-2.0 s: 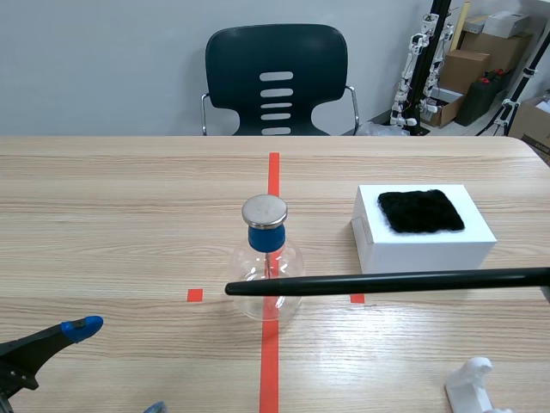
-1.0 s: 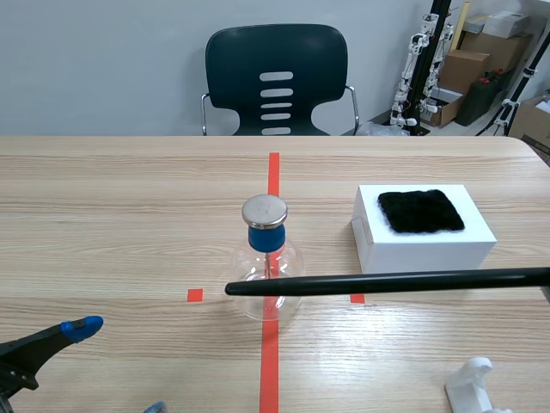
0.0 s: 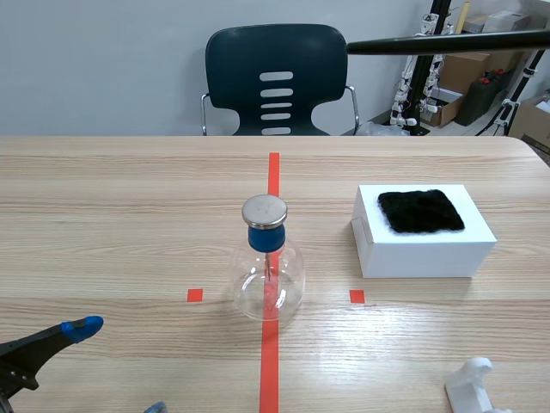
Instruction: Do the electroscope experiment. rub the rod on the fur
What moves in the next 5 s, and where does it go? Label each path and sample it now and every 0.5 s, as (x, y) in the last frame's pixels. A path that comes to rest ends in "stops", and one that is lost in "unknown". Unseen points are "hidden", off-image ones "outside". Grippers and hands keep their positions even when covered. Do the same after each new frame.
black rod: (455, 44) (507, 84) (488, 135) (483, 190) (485, 196) (491, 200) (484, 204) (480, 207) (492, 216) (486, 209) (490, 204)

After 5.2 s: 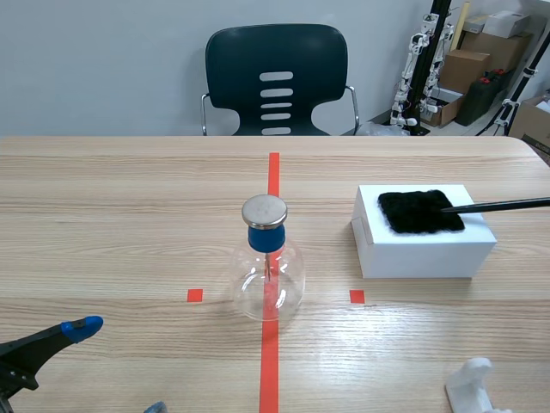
black rod: (499, 206) (501, 197) (504, 188) (509, 163) (488, 130) (449, 192) (417, 257) (411, 268) (411, 268) (411, 268) (417, 264)

